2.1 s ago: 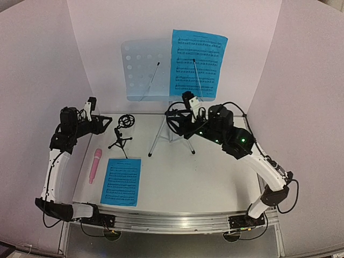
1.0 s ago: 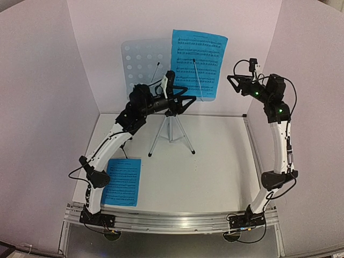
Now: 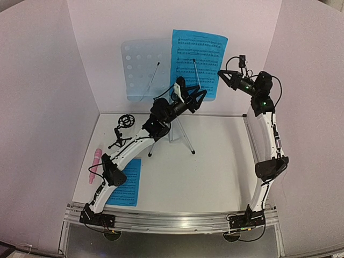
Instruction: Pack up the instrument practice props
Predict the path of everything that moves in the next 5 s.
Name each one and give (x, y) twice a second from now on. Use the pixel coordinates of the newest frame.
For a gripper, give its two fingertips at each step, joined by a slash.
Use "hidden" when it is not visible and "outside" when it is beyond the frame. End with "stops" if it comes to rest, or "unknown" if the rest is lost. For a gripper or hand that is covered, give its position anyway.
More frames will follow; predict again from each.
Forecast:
blue sheet music page: (197, 64) (198, 65) (198, 65) (198, 66) (199, 66) (200, 65) (200, 63) (209, 67) (223, 74) (246, 84) (252, 109)
right gripper: (218, 73)/(220, 71) (217, 74)/(219, 72) (216, 74)/(218, 73) (216, 75)/(217, 74) (216, 76)/(217, 75) (219, 74)/(221, 73) (223, 72)/(224, 71) (234, 69)/(235, 67) (249, 67)/(250, 66) (267, 77)/(269, 76) (272, 94)/(273, 93)

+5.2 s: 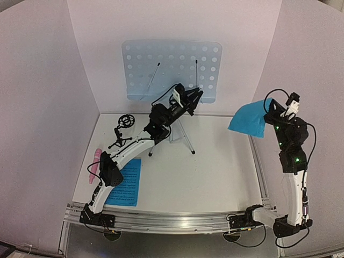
blue sheet music page: (252, 118) (244, 129) (229, 143) (187, 185) (166, 180) (151, 176) (149, 168) (142, 147) (134, 141) (132, 148) (129, 153)
left gripper: (199, 88)/(203, 91) (192, 97)/(197, 108) (177, 113)/(183, 132) (140, 141)/(148, 159) (127, 147)/(131, 156) (116, 151)/(118, 153) (116, 150)/(116, 156) (123, 152)/(121, 164) (127, 146)/(128, 152) (127, 148)/(128, 149) (118, 150)/(118, 151)
right gripper: (271, 100)/(273, 99) (262, 111)/(263, 110) (246, 127)/(247, 125) (188, 159)/(189, 160) (177, 165)/(178, 166) (165, 167)/(166, 168) (153, 158)/(154, 159) (143, 141)/(143, 142) (137, 135)/(137, 136) (138, 141)/(138, 142) (141, 155)/(141, 156)

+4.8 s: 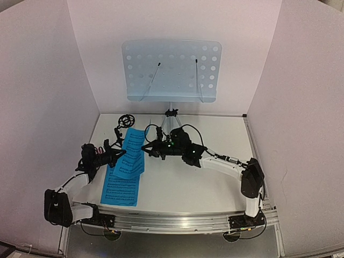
blue sheet music page: (132, 153) (126, 158) (123, 175) (121, 180) (121, 178) (121, 179) stops
left gripper: (126, 150)/(126, 152) (112, 156)/(113, 157) (106, 174)/(107, 176) (107, 173)/(107, 175) (107, 174)/(107, 176) (107, 175)/(107, 176) (107, 175)/(107, 176) (108, 174)/(108, 176) (109, 174)/(109, 175) (111, 174)/(111, 175) (112, 176)/(112, 178)
right gripper: (141, 148)/(141, 149) (139, 162)/(140, 164) (136, 176)/(137, 177) (133, 181)/(134, 182) (135, 180)/(136, 181) (135, 182)/(136, 183) (135, 183)/(136, 185) (137, 186)/(138, 187) stops

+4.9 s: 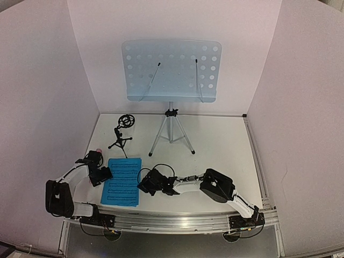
light blue perforated music stand: (171, 82) (171, 82) (171, 82) (171, 82) (171, 82) (171, 82) (171, 82) (171, 82) (173, 83) (175, 85) (179, 88)
left gripper: (112, 176)/(112, 177) (113, 179)/(113, 180) (113, 179)/(113, 180) (113, 179)/(113, 181) (113, 175)/(113, 177) (113, 146)/(113, 148) (134, 127)/(138, 130) (155, 108)/(163, 112) (166, 101)/(175, 106) (172, 104)/(178, 107) (180, 107)/(184, 110)
right gripper: (137, 186)/(138, 188) (136, 186)/(138, 188) (135, 184)/(142, 192) (131, 186)/(141, 195) (126, 184)/(135, 190) (140, 166)/(147, 170) (161, 157)/(168, 161) (182, 148)/(189, 151) (192, 142)/(200, 145) (195, 138)/(203, 142) (199, 134)/(207, 138)

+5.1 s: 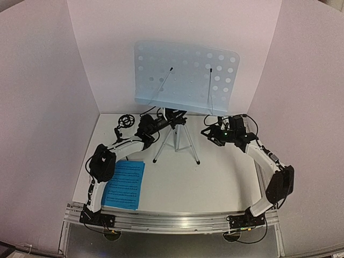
light blue perforated music stand: (183, 90) (192, 97) (195, 99) (195, 100) (194, 100) (194, 100) (192, 97) (190, 95) (191, 97) stops
left gripper: (184, 110)/(187, 112) (190, 117)/(193, 120) (193, 120)/(196, 123) (193, 121)/(195, 123) (193, 121)/(195, 123) (192, 121)/(195, 123) (192, 119)/(195, 121) (191, 117)/(194, 119) (191, 118)/(194, 121) stops
right gripper: (201, 132)/(207, 138) (200, 131)/(206, 134) (196, 128)/(200, 127) (194, 127)/(197, 125) (193, 127)/(195, 125) (193, 127)/(194, 126) (193, 126)/(194, 126) (192, 125)/(193, 127) (195, 125)/(196, 128) (198, 125)/(200, 129) (194, 126)/(197, 128)

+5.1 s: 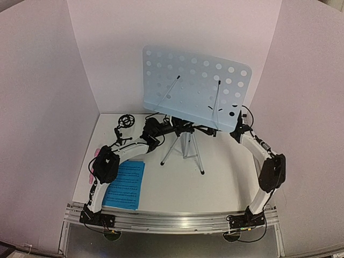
light blue perforated music stand: (192, 99) (192, 99) (191, 98) (194, 94) (193, 92) (193, 91) stops
left gripper: (191, 120)/(194, 123) (191, 120)/(194, 123) (191, 120)/(193, 122) (195, 115)/(197, 117) (194, 114)/(197, 116) (193, 113)/(196, 116) (192, 111)/(195, 113) stops
right gripper: (192, 126)/(196, 127) (192, 126)/(193, 126) (192, 127)/(193, 126) (196, 134)/(202, 125) (192, 133)/(200, 123) (183, 134)/(189, 132) (183, 130)/(188, 133) (184, 132)/(188, 134) (186, 137)/(189, 137) (183, 138)/(185, 140) (190, 137)/(192, 138)

